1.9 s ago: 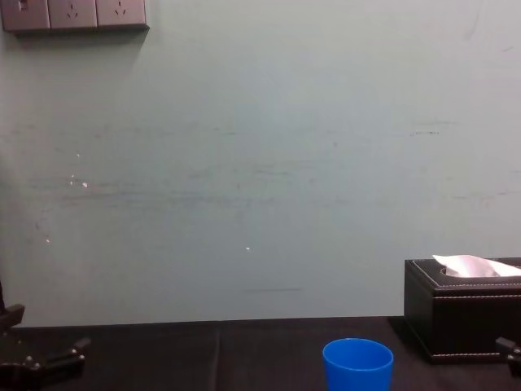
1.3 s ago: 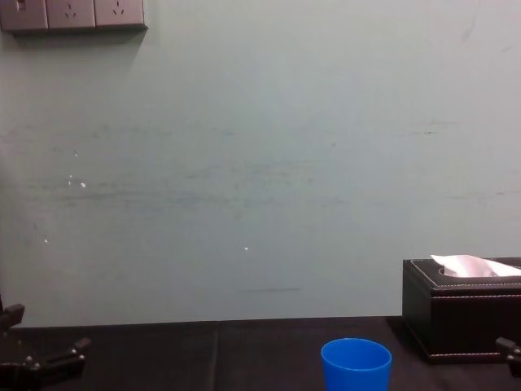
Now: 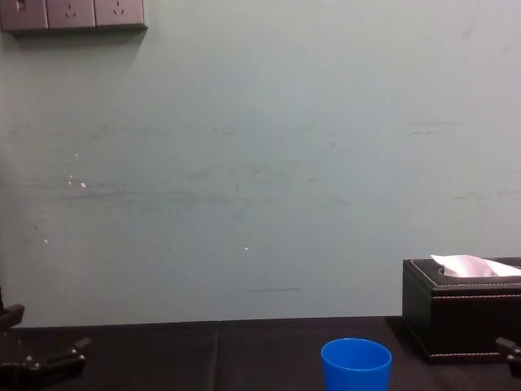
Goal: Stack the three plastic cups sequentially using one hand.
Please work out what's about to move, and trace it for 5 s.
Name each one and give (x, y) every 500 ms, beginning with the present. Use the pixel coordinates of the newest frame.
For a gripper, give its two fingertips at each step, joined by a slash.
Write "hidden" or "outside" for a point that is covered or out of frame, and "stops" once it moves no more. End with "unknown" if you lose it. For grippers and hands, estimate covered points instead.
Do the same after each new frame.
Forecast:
right gripper: (500, 345)/(519, 314) (498, 343)/(519, 312) (509, 323)/(519, 293) outside outside outside outside outside outside outside outside

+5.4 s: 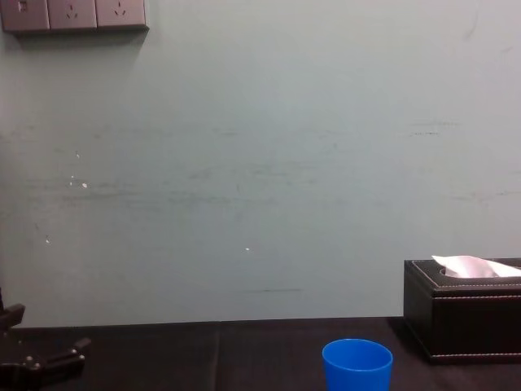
yellow-green plastic cup: hidden hidden hidden hidden hidden (456, 389) (450, 331) (422, 277) (390, 276) (372, 293) (366, 303)
right gripper: outside outside outside outside outside (430, 389)/(480, 389) (423, 329)/(472, 308) (395, 272)/(442, 250) (363, 273)/(409, 251) (345, 290)/(391, 267) (339, 300)/(383, 275)

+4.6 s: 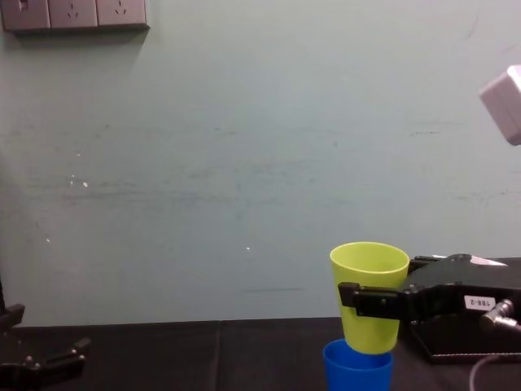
yellow-green plastic cup: (370, 296) (366, 304) (363, 313) (361, 326) (361, 332) (357, 360) (355, 378) stops
right gripper: (343, 294)/(388, 270) (338, 301)/(383, 277) (337, 310)/(381, 286) (334, 325)/(379, 299) (333, 331)/(378, 306) (331, 334)/(381, 305) (335, 326)/(388, 295) (344, 311)/(398, 281) (374, 323)/(426, 290) (418, 351)/(460, 332) outside

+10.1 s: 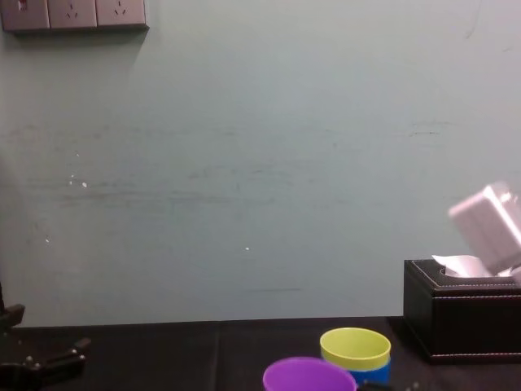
purple plastic cup: (310, 389) (333, 339) (355, 281) (364, 276) (363, 286) (361, 295) (358, 306) (356, 318) (356, 333) (356, 355) (356, 367)
right gripper: (283, 389)/(332, 389) (304, 343)/(354, 313) (327, 281)/(375, 258) (337, 275)/(382, 254) (336, 284)/(381, 263) (335, 292)/(379, 271) (332, 304)/(376, 281) (330, 316)/(374, 293) (328, 320)/(375, 297) (326, 321)/(378, 297) (334, 316)/(389, 293)

